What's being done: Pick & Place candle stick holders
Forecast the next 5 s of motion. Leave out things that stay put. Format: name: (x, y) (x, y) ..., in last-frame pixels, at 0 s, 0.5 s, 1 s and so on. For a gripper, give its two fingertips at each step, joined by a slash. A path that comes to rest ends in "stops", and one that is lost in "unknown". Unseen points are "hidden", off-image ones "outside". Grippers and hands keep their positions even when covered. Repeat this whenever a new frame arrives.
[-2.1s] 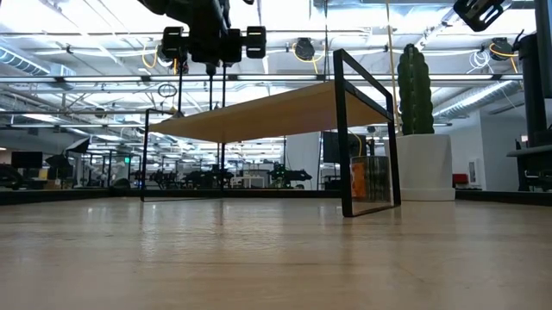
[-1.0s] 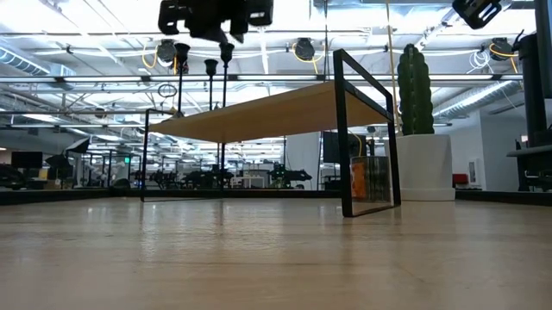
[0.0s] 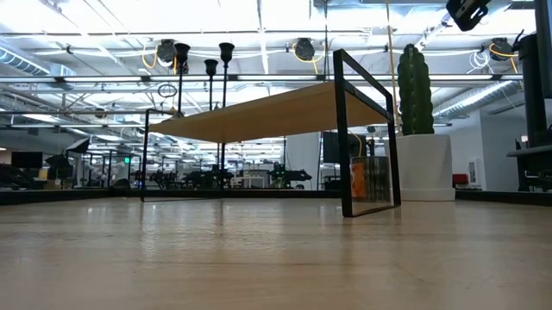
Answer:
robot's left gripper: outside outside (120, 34)/(125, 2) outside outside outside outside outside outside outside outside
robot's right gripper: outside outside outside outside outside outside (463, 18)/(463, 18) (465, 28)/(465, 28) (465, 25)/(465, 25) stops

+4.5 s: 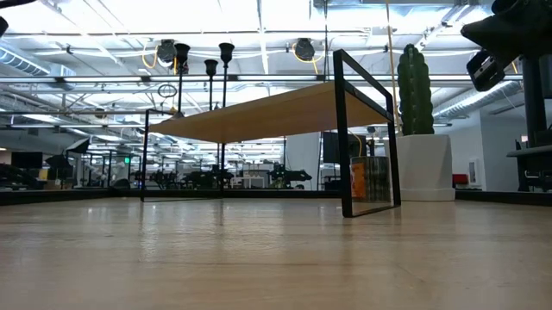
gray streaked cylindrical candle holder: hidden hidden (0, 65) (113, 1) (236, 3) (274, 23) (265, 50) (261, 57) (256, 64) (253, 67) (253, 73)
robot's left gripper: outside outside outside outside outside (245, 19)/(245, 19) (238, 51)/(238, 51) (235, 56)/(235, 56) (231, 59)/(231, 59) (228, 60)/(228, 60) (231, 59)/(233, 58)

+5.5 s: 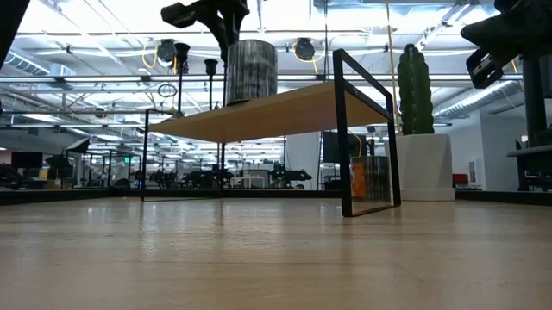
robot's left gripper: (231, 59)/(234, 58) (238, 23)/(238, 23) (219, 38)/(221, 37) (236, 68)/(237, 67) (221, 42)/(224, 41) outside outside (143, 47)/(143, 46) (139, 62)/(140, 60) stops
robot's right gripper: (465, 25)/(465, 25) (465, 25)/(464, 25) (464, 24)/(464, 24) (464, 22)/(464, 22) (445, 32)/(445, 32) (420, 30)/(420, 30) (404, 52)/(404, 52) (381, 87)/(381, 87) (362, 109)/(362, 109) (355, 121)/(354, 121) (360, 130)/(358, 130)

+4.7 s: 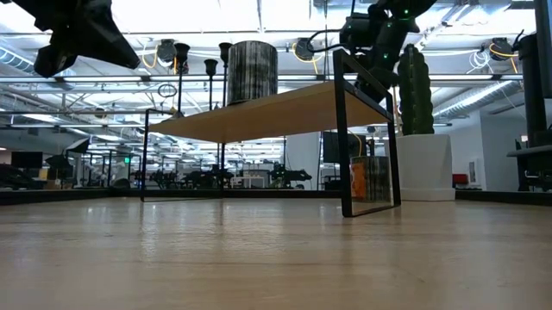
gray cylindrical candle holder with orange label: (370, 179) (370, 179) (370, 179) (370, 179) (370, 179) (369, 178) (367, 170) (367, 153) (361, 121) (374, 151) (384, 179)
robot's right gripper: (356, 122)/(355, 122) (361, 139)/(359, 139) (361, 154)/(359, 154) (364, 167)/(362, 166) (360, 165)/(360, 165) (363, 161)/(363, 161) (363, 149)/(363, 149) (363, 131)/(363, 131) (360, 93)/(360, 93) (344, 55)/(344, 55) (351, 77)/(351, 77)

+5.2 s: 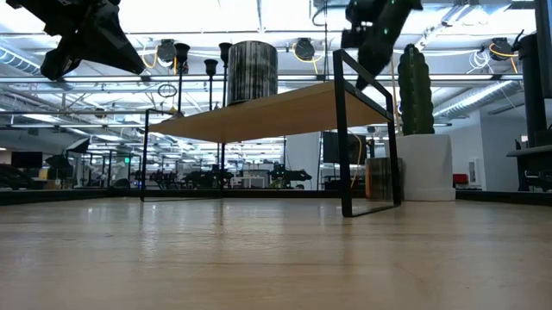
gray cylindrical candle holder with orange label: (384, 179) (384, 179) (384, 179) (382, 179) (378, 179) (375, 176) (374, 161) (361, 108) (348, 64) (326, 61) (306, 67)
robot's right gripper: (354, 96)/(354, 96) (370, 139)/(365, 135) (372, 152)/(365, 148) (375, 169)/(367, 165) (371, 171)/(368, 169) (366, 169)/(366, 169) (370, 150)/(370, 150) (357, 97)/(357, 97) (344, 56)/(344, 56) (323, 60)/(323, 60) (304, 69)/(304, 69)

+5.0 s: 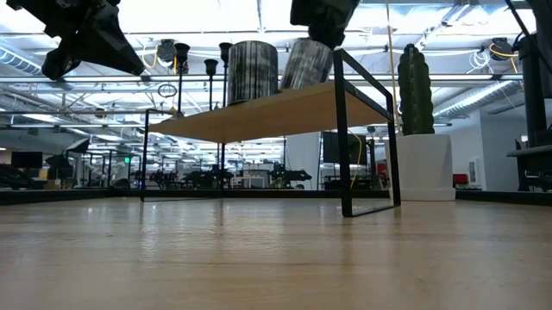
gray cylindrical candle holder with orange label: (306, 67) (296, 81) (297, 85) stops
robot's left gripper: (143, 72)/(145, 69) (143, 72)/(145, 69) (143, 72)/(145, 69) (143, 72)/(145, 69) (143, 72)/(145, 69) (144, 71)/(145, 69) (143, 72)/(144, 69) (136, 74)/(137, 71) (141, 71)/(142, 68) (159, 33)/(158, 28) (138, 46)/(136, 42)
robot's right gripper: (304, 69)/(304, 69) (291, 76)/(291, 76) (287, 73)/(287, 74) (294, 40)/(294, 43) outside outside outside outside outside outside outside

